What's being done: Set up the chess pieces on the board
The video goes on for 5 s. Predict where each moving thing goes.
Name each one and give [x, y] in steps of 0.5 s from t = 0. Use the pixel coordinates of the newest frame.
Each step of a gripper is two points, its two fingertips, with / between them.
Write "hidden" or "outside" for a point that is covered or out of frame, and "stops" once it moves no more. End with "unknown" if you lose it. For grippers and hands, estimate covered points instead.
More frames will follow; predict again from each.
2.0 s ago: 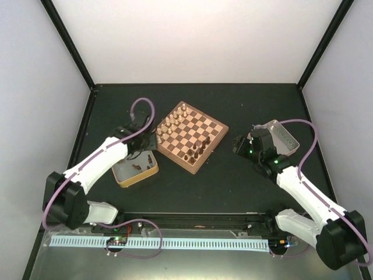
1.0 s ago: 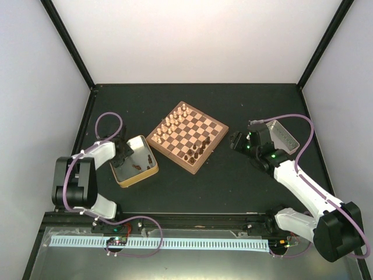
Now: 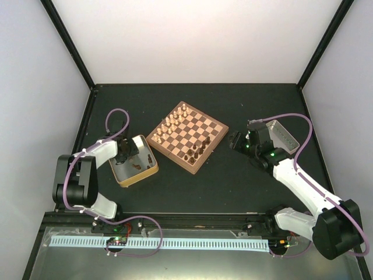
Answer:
left gripper: [132, 148]/[133, 155] [133, 148]/[133, 156] [132, 152]/[133, 157] [132, 153]/[132, 157] [143, 147]/[143, 150] [179, 142]/[179, 145] [187, 147]/[187, 149] [188, 143]/[190, 150] [168, 130]/[168, 139] [160, 127]/[159, 137] [160, 128]/[159, 138]
right gripper: [230, 136]/[230, 145] [230, 136]/[230, 145] [230, 136]/[230, 145] [230, 136]/[230, 145] [217, 137]/[218, 143] [197, 134]/[198, 138] [190, 139]/[190, 142] [188, 140]/[188, 143] [207, 130]/[207, 133] [213, 130]/[213, 133] [211, 133]/[212, 136]

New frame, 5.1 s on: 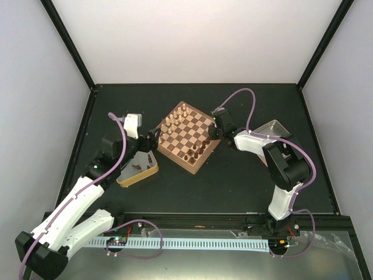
dark chess piece: hidden hidden hidden hidden hidden hidden hidden hidden [150, 141] [166, 136] [171, 135]
dark chess rook: hidden hidden hidden hidden hidden hidden hidden hidden [150, 142] [167, 138] [172, 137]
left gripper: [160, 128]/[159, 138] [160, 128]/[159, 138] [156, 132]/[156, 141] [142, 142]/[144, 150] [142, 144]/[143, 151] [140, 145]/[141, 149] [140, 145]/[141, 149] [141, 143]/[142, 146] [149, 142]/[149, 145] [165, 138]/[165, 141] [171, 137]/[171, 139]
right gripper: [210, 134]/[212, 136] [210, 134]/[212, 136] [212, 126]/[213, 134] [213, 123]/[213, 131] [213, 126]/[214, 134] [212, 127]/[213, 134] [210, 127]/[212, 134] [200, 129]/[202, 134] [177, 134]/[178, 137] [169, 131]/[170, 136] [169, 131]/[171, 135]

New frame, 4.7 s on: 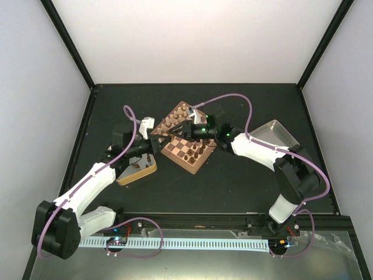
dark chess piece: [171, 135] [171, 135] [172, 136] [179, 137] [195, 134] [214, 132] stops
dark chess rook: [171, 137] [172, 137] [166, 152] [169, 185] [191, 199] [206, 187] [210, 172] [209, 167] stops
left gripper: [170, 138]/[170, 140] [171, 137]/[171, 139] [172, 135]/[171, 138] [167, 137]/[167, 141] [168, 152]/[168, 157] [168, 155]/[168, 161] [162, 152]/[161, 160] stops
right gripper: [168, 130]/[171, 135] [170, 132]/[171, 135] [172, 133]/[173, 135] [179, 133]/[179, 135] [195, 130]/[195, 133] [215, 128]/[215, 131] [215, 127]/[216, 130] stops

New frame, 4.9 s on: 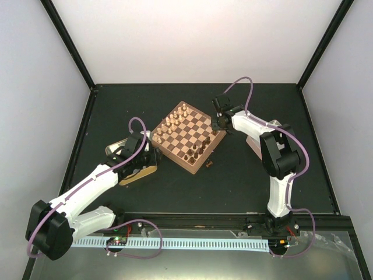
left gripper: [160, 150]/[160, 160] [160, 150]/[160, 160] [160, 150]/[160, 160] [160, 150]/[160, 160] [160, 150]/[160, 160] [161, 150]/[161, 159] [165, 151]/[165, 158] [172, 150]/[172, 156] stops
right gripper: [212, 126]/[217, 129] [212, 128]/[216, 132] [209, 131]/[214, 135] [206, 133]/[211, 137] [205, 132]/[211, 136] [206, 131]/[211, 135] [209, 129]/[213, 133] [214, 142]/[218, 147] [206, 159]/[210, 164] stops

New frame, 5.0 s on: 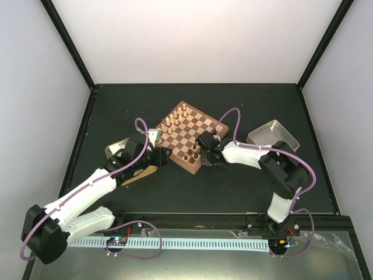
left gripper: [171, 149]/[171, 155] [176, 151]/[180, 160] [181, 153]/[189, 164] [185, 153]/[189, 159] [187, 153]/[188, 156] [190, 148]/[191, 151] [201, 137]/[201, 140] [216, 134]/[214, 136] [221, 128]/[219, 130] [221, 126]/[218, 128] [222, 125]/[218, 128]
right gripper: [206, 162]/[209, 164] [197, 156]/[198, 159] [188, 151]/[189, 154] [186, 150]/[186, 152] [185, 148]/[186, 152] [199, 140]/[200, 146] [224, 135]/[225, 142] [243, 143]/[243, 151] [249, 146]/[248, 155] stops

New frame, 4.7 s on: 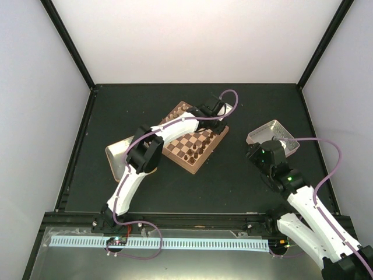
left gripper: [221, 125]/[218, 128] [222, 125]/[217, 128] [222, 124]/[217, 128] [218, 122]/[212, 126] [193, 119]/[189, 126] [147, 147]/[146, 155] [144, 160]/[138, 166] [141, 162]/[137, 166] [139, 161]/[137, 164] [144, 146]/[143, 149] [177, 131]/[174, 134]
right gripper: [249, 146]/[247, 156] [249, 146]/[247, 156] [248, 146]/[247, 156] [247, 146]/[246, 155] [243, 143]/[242, 153] [234, 136]/[232, 145] [232, 130]/[232, 138] [232, 130]/[232, 138] [231, 129]/[231, 137] [231, 123]/[231, 132] [228, 124]/[228, 133]

